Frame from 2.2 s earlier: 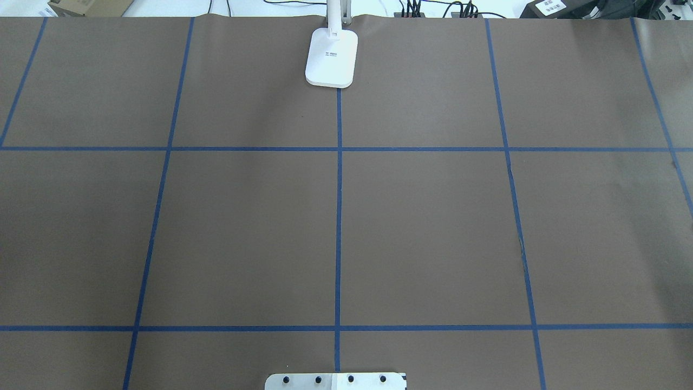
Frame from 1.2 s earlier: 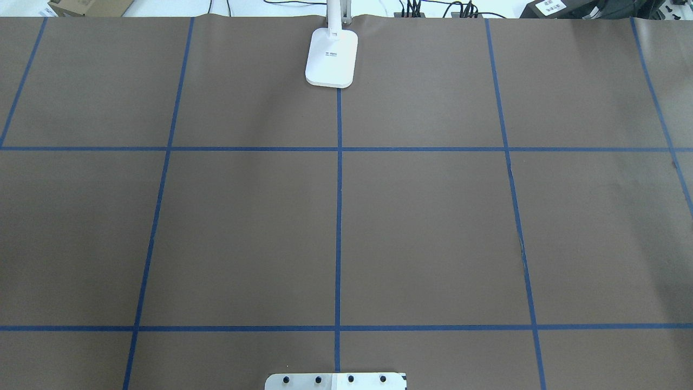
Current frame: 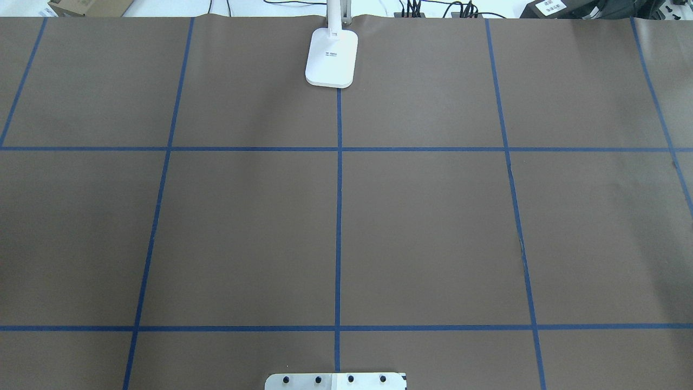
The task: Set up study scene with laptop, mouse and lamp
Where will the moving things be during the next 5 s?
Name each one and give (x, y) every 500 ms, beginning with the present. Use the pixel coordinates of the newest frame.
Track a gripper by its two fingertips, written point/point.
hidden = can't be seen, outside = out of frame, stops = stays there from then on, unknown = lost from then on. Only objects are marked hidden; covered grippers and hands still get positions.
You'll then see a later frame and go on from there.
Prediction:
grey open laptop: hidden hidden (12, 192) (113, 118) (237, 127) (274, 131) (311, 135) (339, 137) (336, 134) stops
robot's left gripper: outside outside outside (32, 23)/(33, 21) (224, 64)/(224, 62) (315, 66)/(315, 64) (336, 65)/(336, 63) (336, 66)/(336, 65) (332, 67)/(332, 66) stops

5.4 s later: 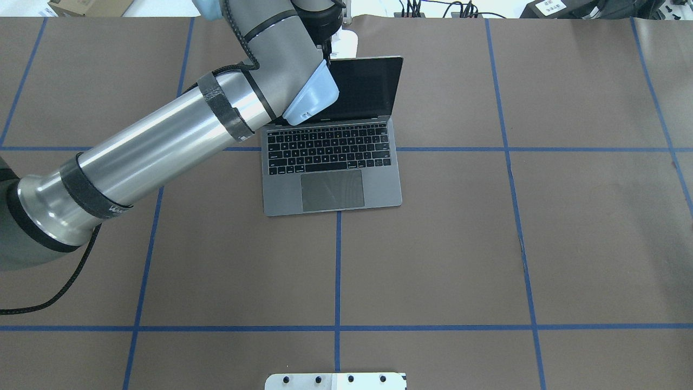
robot's left gripper: (324, 70)/(324, 68) (318, 82)/(321, 58) (263, 114)/(277, 70) (165, 158)/(199, 116) (58, 184)/(114, 159) outside/(58, 148) outside/(56, 144) outside/(57, 143) outside/(57, 143) stops

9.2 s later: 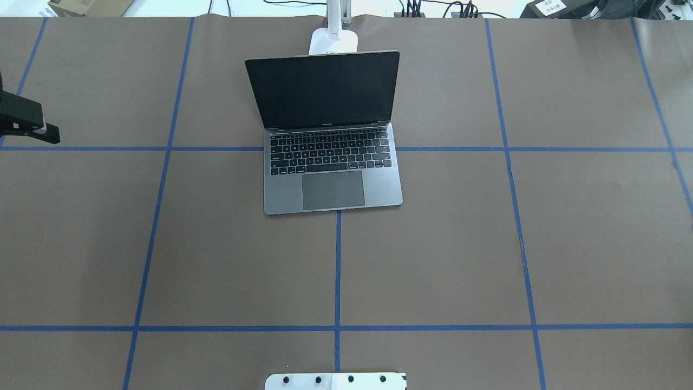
black mouse pad: hidden hidden hidden (688, 272) (657, 237) (590, 210) (553, 199) (523, 183) (492, 170) (476, 172) (469, 173)
robot's right gripper: outside outside outside outside (662, 209)/(662, 209) (586, 181)/(586, 181) (539, 169)/(539, 169) (505, 151)/(505, 151) (475, 141)/(475, 141) (458, 143)/(458, 143) (450, 143)/(450, 143)

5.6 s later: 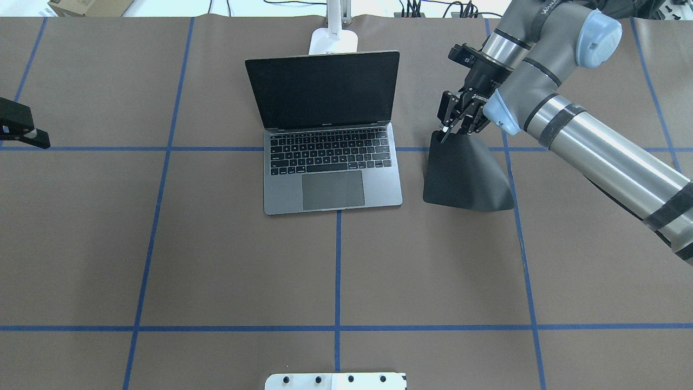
robot's left gripper: outside/(45, 142) outside/(45, 141) outside/(44, 141) outside/(43, 141) outside/(43, 141) outside/(43, 157) outside/(0, 207) outside outside outside outside
robot's right gripper: (442, 140)/(453, 143) (435, 132)/(455, 137) (443, 115)/(462, 121) (480, 108)/(498, 114) (541, 108)/(561, 110) (606, 102)/(635, 100) (652, 116)/outside (662, 124)/outside (661, 123)/outside (659, 119)/outside (655, 119)/outside

